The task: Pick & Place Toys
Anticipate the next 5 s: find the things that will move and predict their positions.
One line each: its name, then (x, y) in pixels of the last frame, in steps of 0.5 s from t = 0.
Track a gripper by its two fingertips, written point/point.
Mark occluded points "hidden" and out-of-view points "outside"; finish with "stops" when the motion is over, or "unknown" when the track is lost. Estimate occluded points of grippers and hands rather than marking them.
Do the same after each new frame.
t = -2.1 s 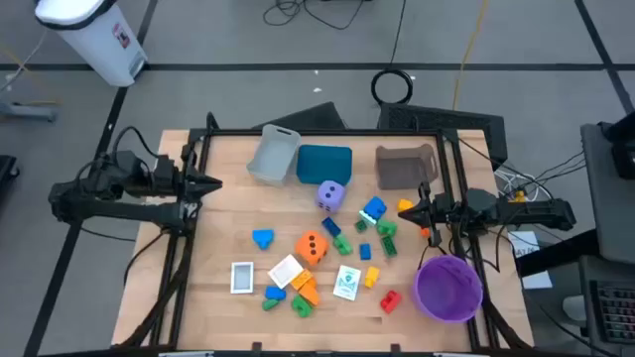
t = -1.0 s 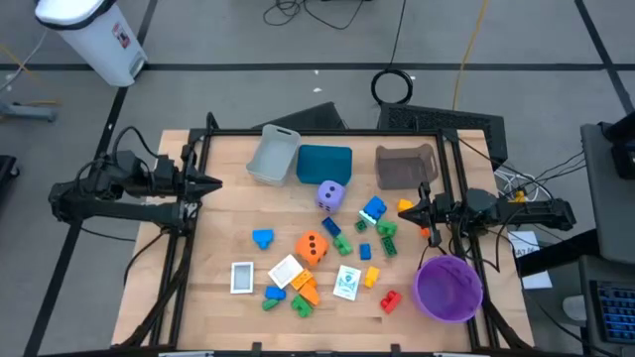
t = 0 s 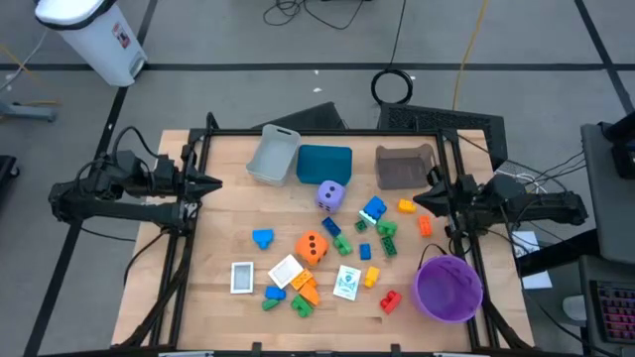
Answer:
robot's left gripper: (226, 183)/(226, 186) (211, 159)/(210, 162) (228, 121)/(228, 123) (266, 165)/(266, 167) (267, 174)/(267, 177) (265, 160)/(265, 162) (264, 156)/(266, 162) (262, 153)/(268, 169) (265, 160)/(271, 177) (290, 177)/(294, 197) (304, 188)/(306, 203)
robot's right gripper: (410, 198)/(410, 198) (386, 160)/(386, 160) (350, 133)/(350, 133) (327, 153)/(328, 153) (311, 165)/(312, 164) (328, 188)/(333, 174) (324, 202)/(330, 183) (329, 203)/(329, 183) (335, 205)/(335, 185) (348, 204)/(349, 184) (350, 210)/(351, 191)

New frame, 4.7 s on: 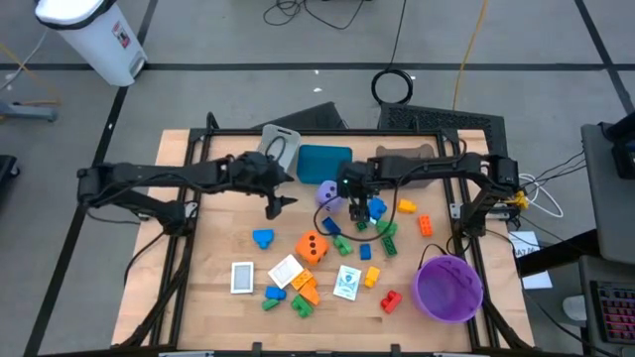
robot's left gripper: (295, 182)/(298, 201) (306, 192)/(307, 204) (312, 196)/(313, 208) (312, 194)/(314, 207) (306, 197)/(308, 209) (308, 201)/(309, 214) (310, 197)/(312, 209) (309, 197)/(311, 209) (311, 197)/(312, 209) (317, 192)/(318, 205) (317, 189)/(318, 202)
robot's right gripper: (351, 208)/(352, 189) (346, 209)/(348, 191) (340, 199)/(344, 181) (337, 208)/(338, 190) (339, 214)/(338, 201) (342, 203)/(341, 191) (336, 202)/(336, 192) (334, 201)/(334, 192) (332, 203)/(332, 194) (335, 203)/(335, 195) (337, 198)/(337, 191)

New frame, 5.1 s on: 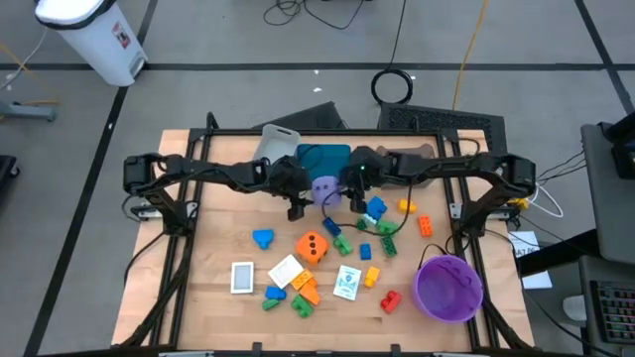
purple foam die: (326, 191) (325, 183) (326, 176) (328, 183) (330, 191) (332, 198) (331, 200) stops
robot's left gripper: (314, 190)/(316, 203) (319, 186)/(321, 199) (321, 176)/(323, 189) (321, 179)/(323, 192) (314, 189)/(316, 202) (323, 189)/(324, 202) (318, 192)/(320, 204) (313, 196)/(314, 208) (313, 195)/(312, 208) (318, 193)/(317, 206) (320, 195)/(318, 208)
robot's right gripper: (333, 194)/(333, 187) (325, 186)/(325, 180) (325, 183)/(326, 177) (325, 184)/(326, 179) (331, 197)/(332, 192) (343, 206)/(344, 201) (342, 205)/(343, 200) (344, 208)/(344, 204) (347, 209)/(348, 199) stops

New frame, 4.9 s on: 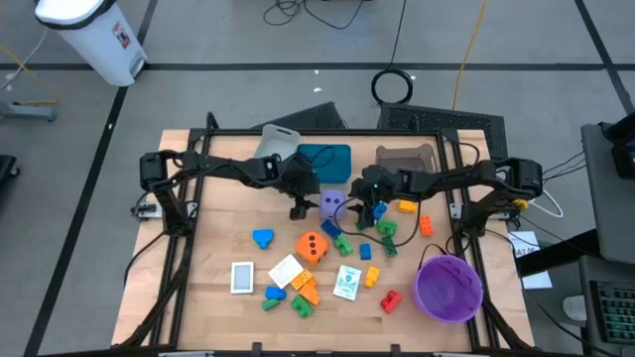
purple foam die: (332, 204) (332, 204) (332, 204) (332, 204) (332, 203) (333, 202) (334, 197) (335, 190) (335, 182) (335, 168) (335, 154)
robot's left gripper: (320, 194)/(318, 207) (321, 196)/(320, 209) (322, 194)/(321, 207) (321, 194)/(320, 207) (327, 190)/(326, 203) (327, 189)/(326, 202) (331, 185)/(330, 198) (334, 179)/(333, 192) (331, 170)/(331, 183) (329, 158)/(329, 172) (325, 142)/(327, 155)
robot's right gripper: (347, 208)/(348, 197) (343, 208)/(344, 197) (342, 208)/(343, 197) (340, 207)/(341, 196) (342, 208)/(343, 198) (343, 207)/(344, 197) (344, 207)/(345, 197) (344, 200)/(345, 191) (345, 190)/(346, 180) (345, 178)/(347, 169) (343, 162)/(345, 152)

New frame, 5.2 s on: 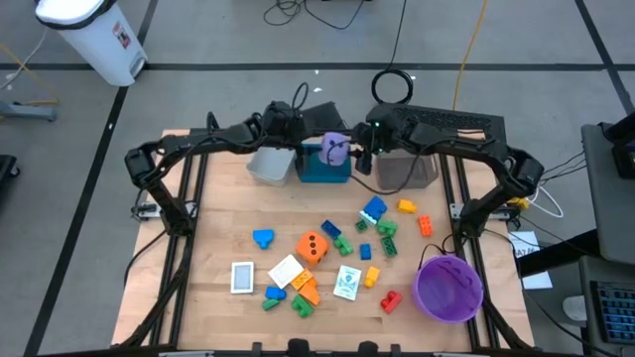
purple foam die: (335, 149) (333, 141) (331, 141) (330, 148) (329, 158) (329, 159) (330, 158) (331, 159) stops
robot's left gripper: (322, 138)/(324, 151) (322, 140)/(325, 153) (320, 142)/(323, 154) (319, 146)/(321, 158) (320, 147)/(322, 159) (321, 147)/(323, 159) (316, 150)/(319, 161) (318, 149)/(320, 161) (318, 149)/(321, 160) (315, 150)/(317, 162) (312, 155)/(314, 167)
robot's right gripper: (340, 155)/(343, 146) (326, 138)/(329, 129) (327, 143)/(329, 134) (330, 153)/(333, 144) (338, 162)/(341, 153) (338, 161)/(340, 153) (336, 158)/(338, 150) (339, 160)/(341, 152) (342, 160)/(344, 152) (344, 160)/(347, 151) (350, 159)/(353, 150)

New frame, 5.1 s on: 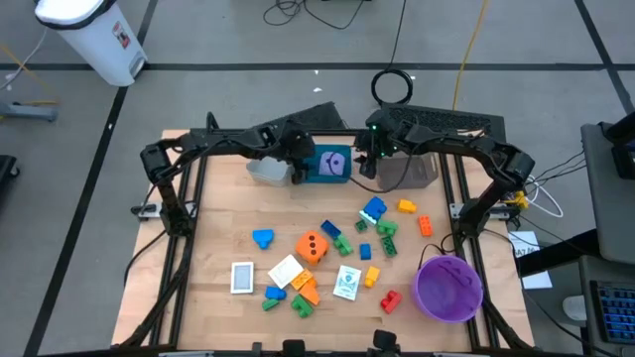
robot's left gripper: (314, 156)/(315, 168) (321, 165)/(322, 177) (326, 162)/(328, 173) (326, 159)/(328, 171) (320, 136)/(323, 149) (295, 112)/(299, 124) (284, 142)/(283, 154) (285, 178)/(282, 192) (298, 192)/(297, 205) (317, 191)/(318, 202) (317, 182)/(320, 192)
robot's right gripper: (354, 161)/(356, 153) (353, 171)/(354, 162) (349, 170)/(351, 162) (349, 170)/(351, 161) (349, 162)/(351, 153) (341, 130)/(345, 123) (345, 122)/(350, 115) stops

